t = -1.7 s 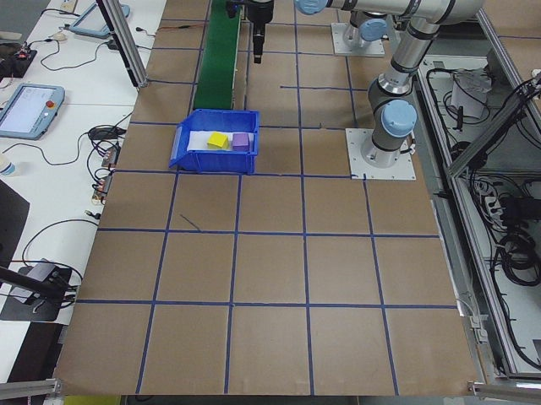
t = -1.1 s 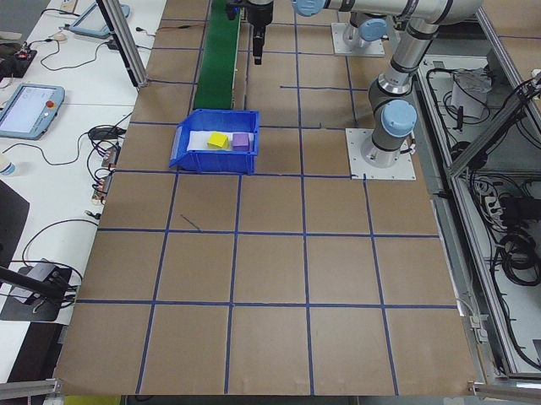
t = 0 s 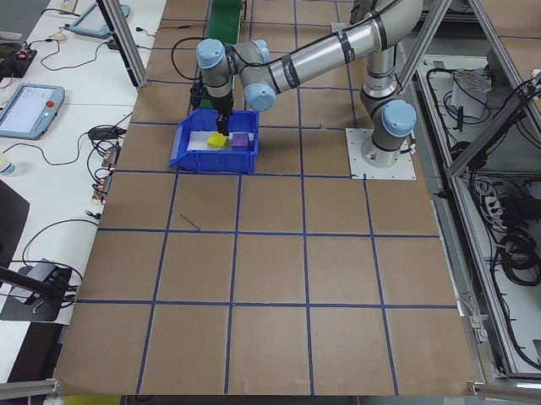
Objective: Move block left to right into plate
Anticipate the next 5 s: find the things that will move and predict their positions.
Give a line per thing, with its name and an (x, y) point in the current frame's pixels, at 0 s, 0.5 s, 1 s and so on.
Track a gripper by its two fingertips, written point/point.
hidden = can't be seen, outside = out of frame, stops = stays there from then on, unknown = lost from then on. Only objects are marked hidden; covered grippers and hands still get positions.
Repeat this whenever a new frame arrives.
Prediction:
purple block: (241, 143) (240, 143) (240, 143) (230, 127) (221, 112) (216, 103) (214, 97) (211, 91) (211, 88) (212, 84) (213, 78)
robot's left gripper: (226, 135)/(230, 117) (233, 149)/(237, 131) (243, 150)/(244, 146) (235, 144)/(235, 141) (221, 115)/(222, 112) (216, 89)/(217, 85) (209, 91)/(210, 86) (210, 99)/(216, 84) (212, 91)/(217, 76) (209, 105)/(212, 90) (208, 131)/(206, 115)

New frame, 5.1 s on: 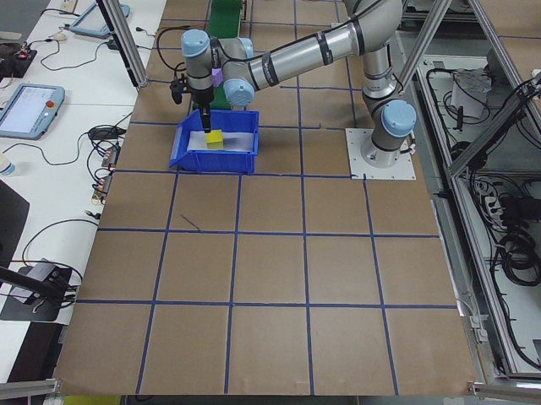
purple block: (214, 76) hidden hidden (216, 58) (216, 55) (216, 51) hidden hidden hidden hidden hidden
yellow block: (214, 139) (214, 139) (214, 139) (214, 139) (212, 135) (213, 122) (221, 98) (220, 95) (219, 93) (216, 91) (212, 90)
robot's left gripper: (208, 135)/(205, 119) (211, 141)/(207, 124) (215, 148)/(212, 131) (216, 143)/(215, 138) (212, 141)/(212, 137) (215, 125)/(215, 121) (224, 100)/(224, 96) (223, 92)/(224, 88) (221, 92)/(222, 89) (213, 94)/(217, 83) (211, 91)/(216, 76)
robot's right gripper: outside outside outside outside outside outside outside outside outside outside (220, 9)/(226, 2)

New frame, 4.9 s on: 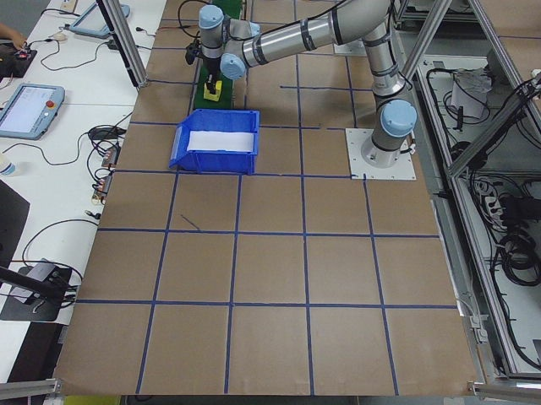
yellow block: (212, 90) (211, 89) (211, 82) (212, 76) (213, 71) (213, 67) (214, 62) (215, 58) (216, 53) (217, 48) (218, 44)
robot's left gripper: (211, 94)/(216, 79) (217, 80)/(222, 65) (234, 70)/(238, 55) (255, 63)/(257, 48) (259, 62)/(261, 45) (261, 58)/(262, 41) (262, 58)/(264, 41) (267, 64)/(267, 49) stops
robot's right gripper: (220, 6)/outside (218, 12)/(225, 7) (218, 18)/(224, 14) (216, 25)/(222, 20) (217, 26)/(223, 21) (222, 25)/(224, 23) (226, 7)/(227, 5) outside outside outside outside

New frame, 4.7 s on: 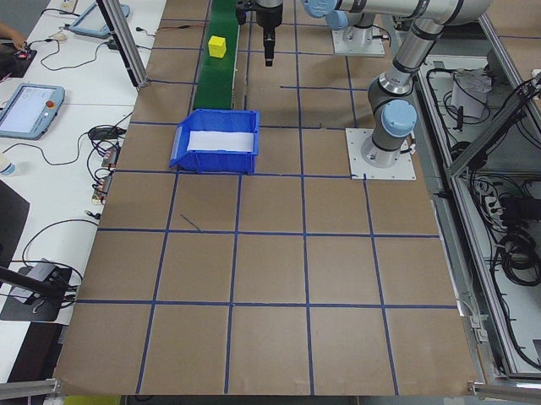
yellow block: (217, 46) (218, 42) (219, 39) (219, 34) (220, 30) (220, 26) (220, 23) (221, 20) (222, 17) (222, 14) hidden
robot's right gripper: outside outside outside outside (222, 5)/outside (222, 9)/(225, 3) (219, 14)/(222, 9) (217, 20)/(222, 14) (219, 24)/(222, 19) (222, 23)/(223, 21) (227, 7)/(227, 4)

